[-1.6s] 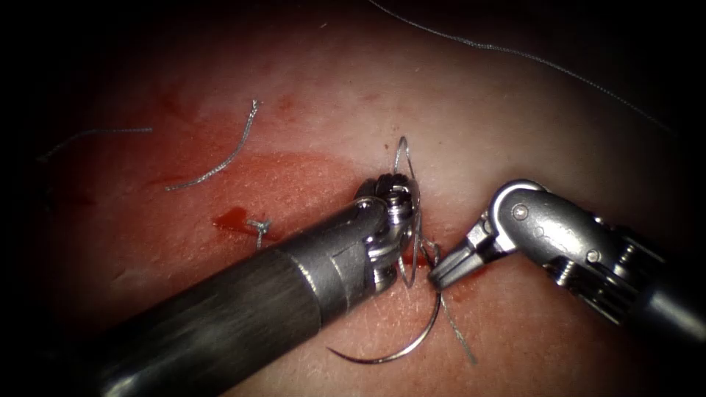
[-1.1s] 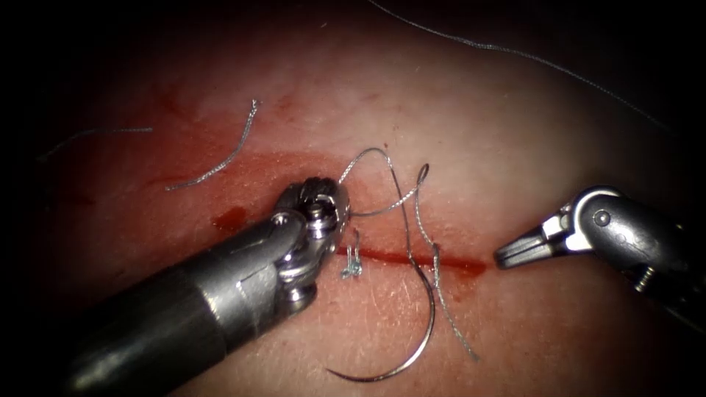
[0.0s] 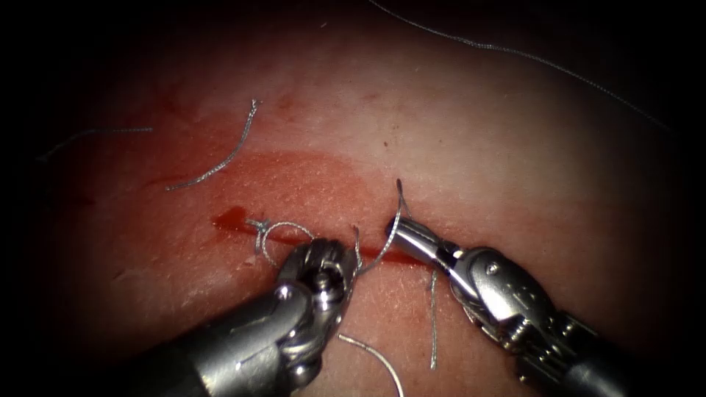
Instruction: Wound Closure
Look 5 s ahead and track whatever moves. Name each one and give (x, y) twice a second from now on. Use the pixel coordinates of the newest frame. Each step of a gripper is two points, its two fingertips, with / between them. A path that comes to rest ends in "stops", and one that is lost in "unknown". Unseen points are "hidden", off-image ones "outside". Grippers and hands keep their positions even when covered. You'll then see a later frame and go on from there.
grey suture thread: (371, 255) (383, 265) (396, 276) (393, 281) (393, 283) (394, 285) (400, 282) (402, 283) (403, 290) (403, 297) (401, 290)
left gripper: (333, 262)/(339, 265) (347, 249)/(349, 252) (362, 235)/(359, 239) (363, 232)/(359, 237) (377, 229)/(373, 234) (395, 225)/(390, 230) (414, 226)/(409, 233) (414, 224)/(409, 230) (414, 226)/(409, 232) (414, 232)/(409, 237) (389, 255)/(387, 260)
right gripper: (393, 222)/(388, 232) (380, 210)/(378, 220) (367, 198)/(367, 208) (357, 226)/(359, 236) (370, 254)/(375, 264) (389, 282)/(396, 292) (430, 279)/(437, 286) (435, 289)/(443, 294) (422, 302)/(456, 320) (425, 329)/(461, 345) (437, 288)/(460, 299)

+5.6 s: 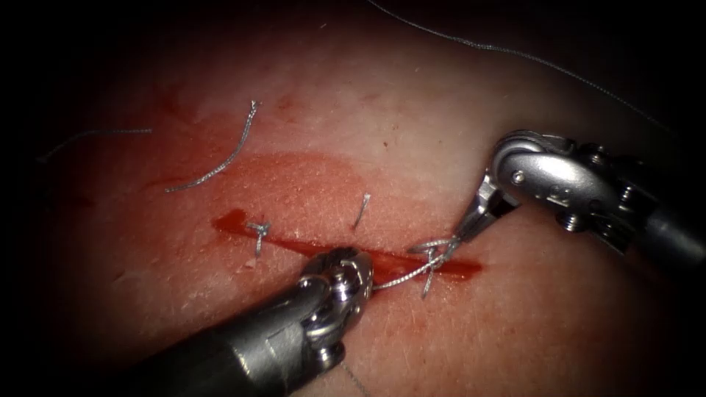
grey suture thread: (399, 282) (408, 290) (416, 301) (405, 304) (394, 308) (404, 299) (403, 304) (403, 304) (403, 304) (403, 299) (406, 284)
left gripper: (359, 282)/(361, 288) (365, 321)/(370, 324) (375, 344)/(381, 347) outside outside (333, 390)/(340, 394) (324, 354)/(331, 356) (324, 354)/(331, 356) (324, 354)/(331, 356) (325, 356)/(332, 358) (334, 364)/(340, 366)
right gripper: (452, 238)/(458, 243) (448, 185)/(452, 194) (460, 174)/(463, 183) (467, 167)/(470, 176) (473, 159)/(477, 169) (460, 186)/(461, 246) (468, 200)/(435, 241) (427, 218)/(416, 237) (403, 197)/(366, 253) (379, 211)/(373, 219) (422, 178)/(415, 187)

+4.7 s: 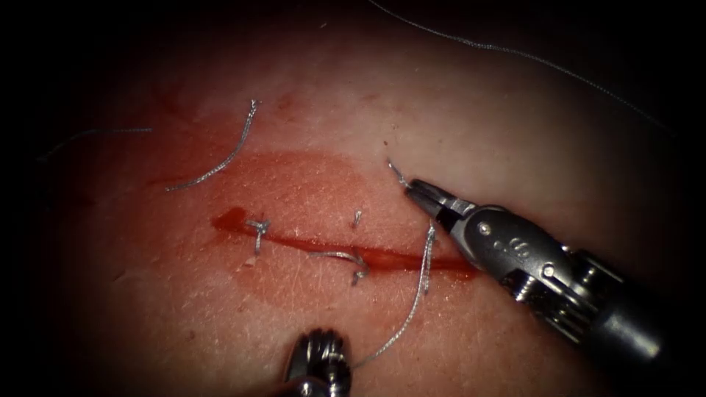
grey suture thread: (408, 290) (405, 280) (402, 285) (413, 285) (398, 267) (382, 251) (381, 260) (388, 261) (382, 270) (375, 278) (378, 282)
left gripper: (328, 363)/(334, 365) (338, 365)/(344, 367) (334, 377)/(341, 379) (332, 373)/(339, 376) (343, 293)/(350, 295) (355, 213)/(361, 215) (351, 225)/(357, 227) (363, 250)/(370, 253) (365, 258)/(372, 260) (381, 276)/(387, 279) (392, 285)/(398, 287)
right gripper: (413, 181)/(405, 191) (429, 175)/(422, 185) (432, 174)/(426, 184) (454, 157)/(431, 186) (430, 201)/(416, 222) (393, 255)/(392, 265) (411, 261)/(411, 271) (394, 270)/(394, 281) (398, 256)/(397, 267) (413, 226)/(407, 235) (428, 223)/(415, 236)

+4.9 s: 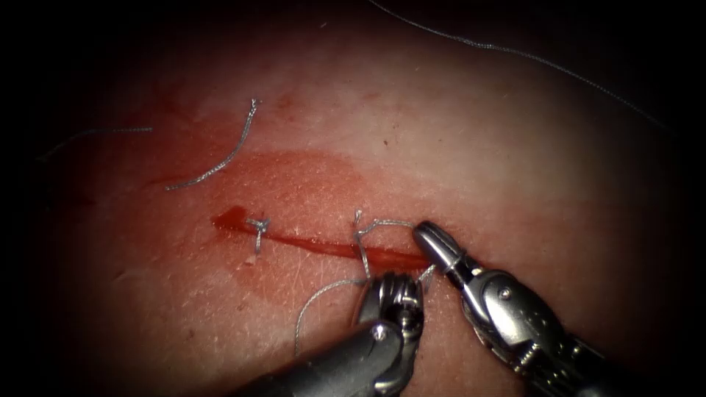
curved suture needle: hidden hidden hidden hidden hidden (339, 385) (343, 366) (325, 331) (317, 312) (313, 289) (311, 272)
grey suture thread: (377, 281) (383, 284) (383, 285) (378, 283) (377, 266) (377, 238) (384, 217) (388, 196) stops
left gripper: (389, 285)/(396, 287) (400, 286)/(407, 288) (402, 289)/(408, 292) (397, 288)/(403, 291) (385, 240)/(392, 242) (368, 162)/(375, 163) (371, 115)/(376, 116) (356, 75)/(354, 80) (361, 67)/(358, 73) (363, 61)/(360, 67) (361, 56)/(358, 62)
right gripper: (424, 224)/(416, 232) (445, 219)/(411, 254) (439, 219)/(398, 262) (412, 221)/(381, 255) (419, 233)/(400, 254) (449, 251)/(442, 261) (455, 286)/(452, 296) (424, 321)/(424, 331) (414, 341)/(414, 352) (413, 354)/(413, 365) (412, 360)/(413, 371)

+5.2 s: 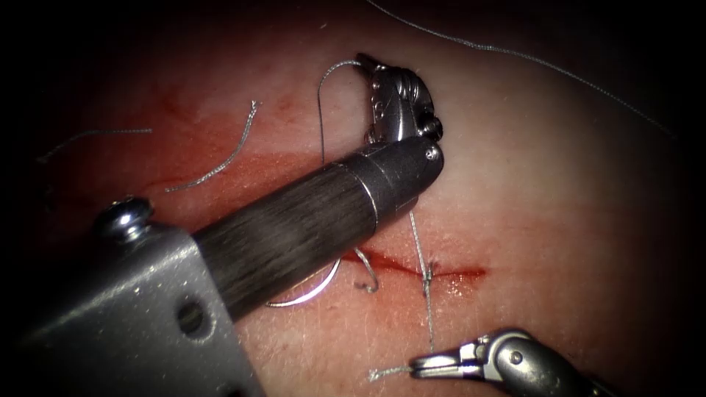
curved suture needle: (310, 266) (308, 266) (305, 267) (303, 264) (302, 260) (303, 260) (304, 260) (304, 260) (304, 260) (304, 260) (293, 278)
grey suture thread: (390, 197) (394, 200) (395, 204) (388, 199) (384, 196) (386, 193) (390, 186) (393, 188) (395, 193) (403, 191) (281, 141)
left gripper: (360, 55)/(356, 61) (364, 54)/(361, 60) (362, 73)/(359, 85) (342, 66)/(344, 127) (338, 77)/(343, 146) (359, 87)/(358, 96) (390, 69)/(389, 79) (398, 70)/(397, 79) (400, 74)/(399, 84) (403, 83)/(402, 93) (265, 104)/(269, 150)
right gripper: (411, 362)/(413, 372) (463, 314)/(454, 376) (512, 267)/(492, 329) (499, 262)/(472, 320) (491, 258)/(456, 312) (470, 242)/(435, 294) (425, 204)/(385, 253) (411, 176)/(370, 223) (402, 178)/(359, 225) (384, 190)/(375, 198) (556, 173)/(546, 181)

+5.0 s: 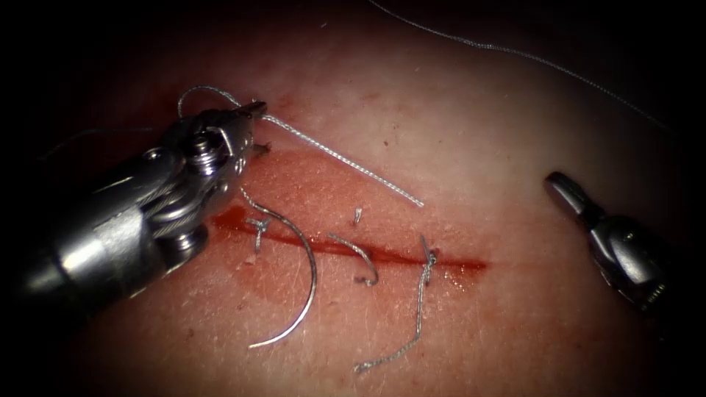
curved suture needle: (293, 278) (297, 294) (304, 292) stops
grey suture thread: (281, 141) (264, 176) (280, 127) (295, 85) stops
left gripper: (265, 104)/(269, 150) (288, 156)/(305, 282) (343, 237)/(347, 358) (388, 268)/(374, 365) (400, 279)/(398, 381) (402, 316)/(405, 363) (395, 306)/(395, 315) (392, 276)/(392, 285) (394, 266)/(394, 276) (395, 269)/(395, 278) (396, 273)/(396, 282)
right gripper: (556, 173)/(546, 181) (528, 180)/(496, 209) (516, 184)/(474, 222) (513, 185)/(472, 224) (511, 187)/(469, 226) (502, 193)/(460, 233) (490, 225)/(456, 276) (459, 245)/(431, 303) (413, 240)/(387, 298) (391, 228)/(366, 286) (375, 227)/(355, 285)

